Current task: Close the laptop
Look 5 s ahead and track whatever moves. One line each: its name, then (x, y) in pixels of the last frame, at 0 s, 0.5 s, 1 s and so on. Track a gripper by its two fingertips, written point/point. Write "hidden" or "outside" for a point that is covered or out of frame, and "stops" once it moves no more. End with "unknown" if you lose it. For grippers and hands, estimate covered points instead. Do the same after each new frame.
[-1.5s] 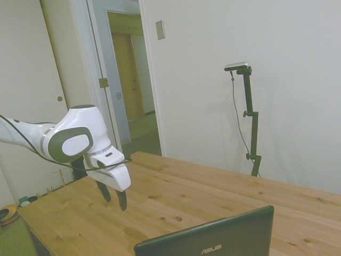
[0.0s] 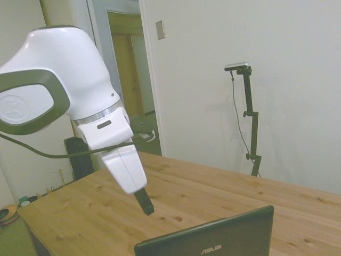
black ASUS laptop: (209, 249) (209, 249) (209, 249) (209, 249) (209, 249) (207, 247) (204, 242) (200, 238) (198, 237) (197, 238) (198, 242)
gripper: (152, 215)/(142, 191) outside/(146, 223) outside/(151, 244) outside outside outside outside (226, 218)/(226, 218) (218, 222)/(218, 222) (224, 239)/(224, 239) (233, 241)/(233, 241)

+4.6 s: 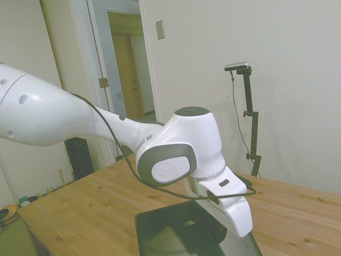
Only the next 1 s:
black ASUS laptop: (197, 238) (198, 243) (199, 246)
gripper: (225, 241)/(225, 241) (233, 240)/(233, 240) (232, 242)/(232, 242)

